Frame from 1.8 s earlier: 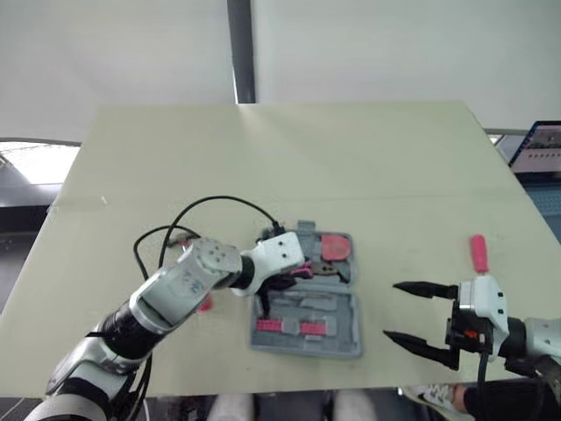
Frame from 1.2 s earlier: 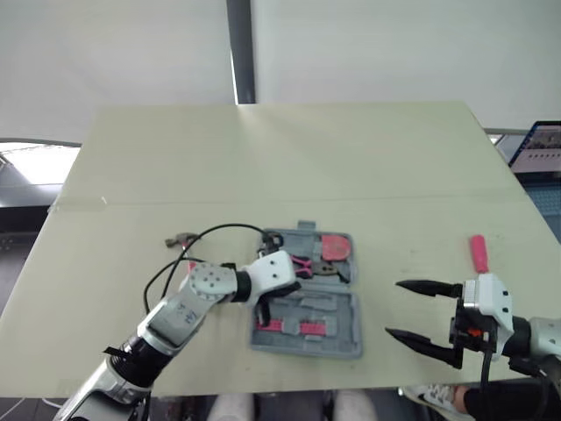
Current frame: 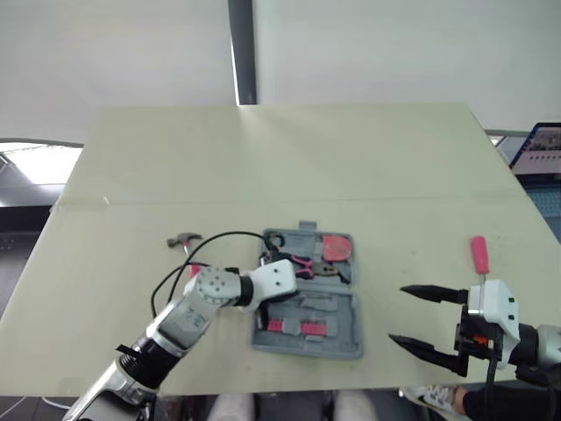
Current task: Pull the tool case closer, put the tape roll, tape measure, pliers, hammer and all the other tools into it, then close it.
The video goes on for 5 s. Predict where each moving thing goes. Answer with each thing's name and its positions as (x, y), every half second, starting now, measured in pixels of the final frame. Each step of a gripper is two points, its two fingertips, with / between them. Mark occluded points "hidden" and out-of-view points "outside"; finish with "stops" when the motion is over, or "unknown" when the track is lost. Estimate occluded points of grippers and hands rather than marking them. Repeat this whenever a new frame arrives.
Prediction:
pink-handled claw hammer: (193, 271) (195, 273) (196, 275) (198, 278) (202, 281) (206, 282) (207, 282) (208, 282) (203, 278) (199, 274) (195, 271)
pink-handled screwdriver: (482, 271) (484, 274) (482, 277) (480, 280) (484, 285) (487, 289) (488, 290) (489, 291) (491, 286) (492, 280) (493, 276)
left gripper: (295, 289)/(298, 293) (298, 290)/(301, 294) (297, 293)/(300, 296) (296, 295)/(299, 298) (298, 297)/(301, 301) (302, 299)/(304, 303) (302, 300)/(305, 303) (300, 298)/(302, 302) (286, 288)/(289, 292) (273, 279)/(275, 282) (250, 277)/(255, 283)
right gripper: (399, 289)/(388, 334) (403, 290)/(392, 336) (404, 291)/(392, 337) (404, 291)/(392, 338) (405, 293)/(393, 339) (406, 289)/(394, 335) (404, 288)/(392, 333) (402, 286)/(390, 331) (398, 282)/(387, 326) (395, 278)/(383, 321) (394, 279)/(382, 321)

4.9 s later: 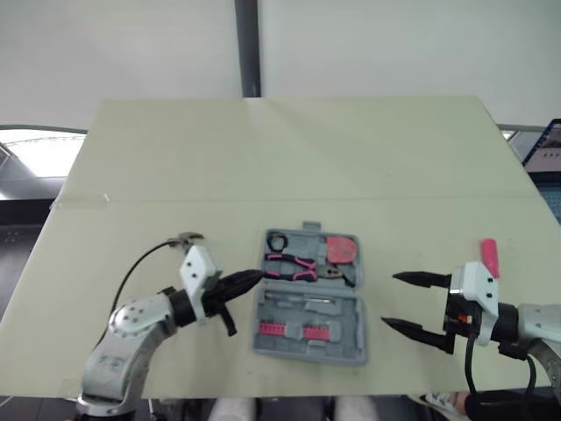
pink-handled screwdriver: (494, 276) (491, 275) (488, 274) (486, 273) (485, 272) (483, 271) (483, 271) (486, 273) stops
left gripper: (262, 271)/(264, 275) (199, 299)/(219, 316) (153, 320)/(186, 349) (174, 313)/(204, 347) (157, 296)/(192, 314) (140, 278)/(180, 280) (132, 263)/(175, 252) (155, 260)/(195, 249) (169, 256)/(206, 249) (177, 250)/(201, 246) (184, 248)/(191, 248)
right gripper: (392, 275)/(380, 318) (402, 292)/(388, 333) (410, 305)/(394, 343) (411, 296)/(396, 335) (410, 286)/(397, 328) (409, 276)/(397, 321) (410, 269)/(399, 316) (415, 269)/(402, 316) (416, 269)/(402, 316) stops

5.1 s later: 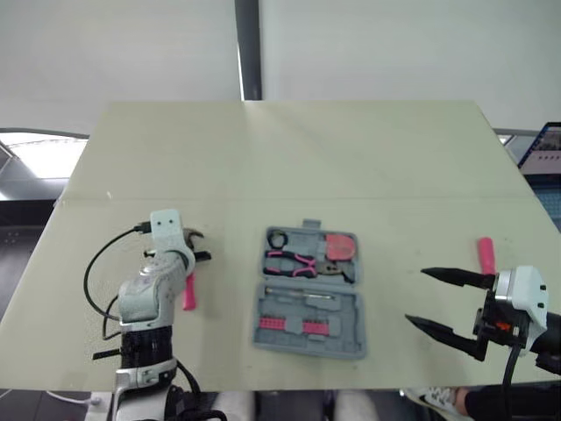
pink-handled claw hammer: (187, 269) (184, 289) (191, 306) (254, 294) (278, 303) (295, 308) (302, 308) (307, 309) stops
left gripper: (183, 248)/(190, 248) (209, 272)/(213, 276) (236, 297)/(238, 303) (292, 296)/(293, 301) (316, 304)/(317, 309) (330, 309)/(330, 314) (335, 309)/(336, 314) (340, 308)/(340, 314) (342, 305)/(343, 319) (348, 300)/(350, 313) (317, 300)/(319, 305)
right gripper: (420, 270)/(405, 315) (420, 278)/(406, 324) (421, 296)/(409, 343) (430, 291)/(421, 340) (429, 292)/(419, 342) (428, 292)/(416, 340) (426, 293)/(414, 341) (425, 293)/(412, 341) (424, 293)/(410, 341) (424, 291)/(410, 339) (425, 288)/(411, 334)

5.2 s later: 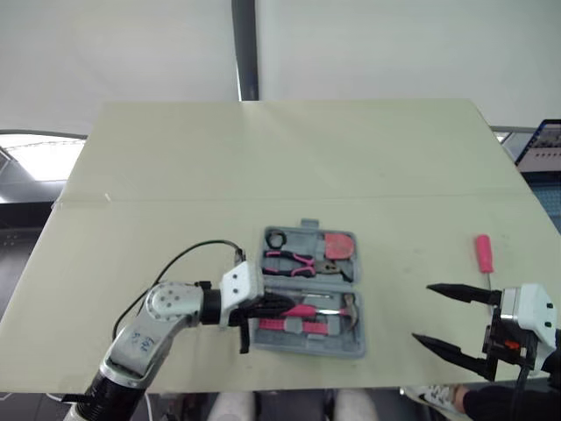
left gripper: (294, 302)/(295, 306) (299, 309)/(300, 312) (301, 307)/(302, 311) (303, 305)/(304, 309) (304, 306)/(305, 309) (304, 308)/(305, 312) (306, 310)/(306, 314) (282, 294)/(289, 305) (253, 273)/(267, 293) (184, 309)/(215, 333) (163, 315)/(196, 339)
right gripper: (426, 287)/(412, 333) (427, 288)/(413, 335) (432, 288)/(417, 335) (432, 287)/(417, 334) (432, 289)/(418, 335) (437, 287)/(421, 333) (437, 287)/(421, 334) (427, 285)/(413, 331) (416, 283)/(403, 328) (399, 303)/(387, 346) (401, 307)/(388, 349)

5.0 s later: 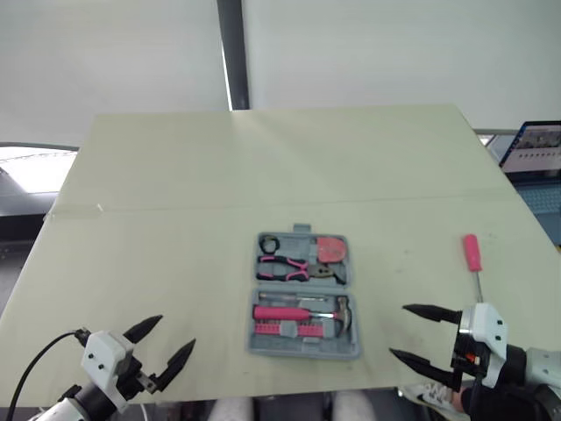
pink-handled screwdriver: (476, 271) (476, 271) (476, 270) (476, 269) (475, 268) (475, 267) (474, 267) (473, 267) (450, 274) (395, 291) (340, 308)
left gripper: (163, 315)/(196, 339) (169, 316)/(201, 341) (209, 308)/(233, 353) (221, 307)/(242, 354) (225, 306)/(246, 353) (228, 306)/(249, 353) (226, 307)/(249, 353) (225, 307)/(248, 353) (219, 312)/(243, 357) (206, 321)/(229, 366) (192, 330)/(215, 375)
right gripper: (401, 307)/(388, 349) (401, 303)/(387, 345) (423, 281)/(402, 314) (446, 272)/(421, 294) (468, 266)/(441, 277) (485, 261)/(457, 263) (480, 261)/(460, 263) (475, 260)/(462, 262) (449, 267)/(441, 270) (391, 286)/(386, 290) (333, 304)/(330, 310)

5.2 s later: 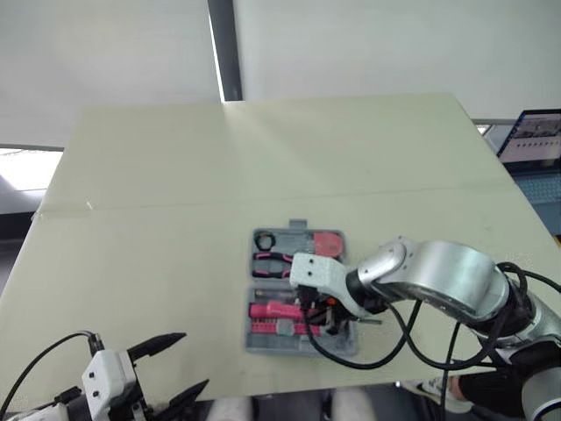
pink-handled screwdriver: (318, 315) (308, 330) (297, 338) (295, 339) stops
left gripper: (187, 334)/(209, 379) (184, 346)/(201, 400) (180, 346)/(195, 403) (180, 349)/(193, 406) (182, 352)/(196, 408) (184, 354)/(199, 410) (186, 353)/(203, 406) (188, 348)/(208, 399) stops
right gripper: (309, 311)/(308, 318) (299, 328)/(297, 335) (291, 337)/(289, 344) (290, 336)/(288, 343) (288, 333)/(286, 340) (286, 329)/(285, 336) (282, 327)/(281, 333) (274, 326)/(275, 331) (275, 334)/(278, 339) stops

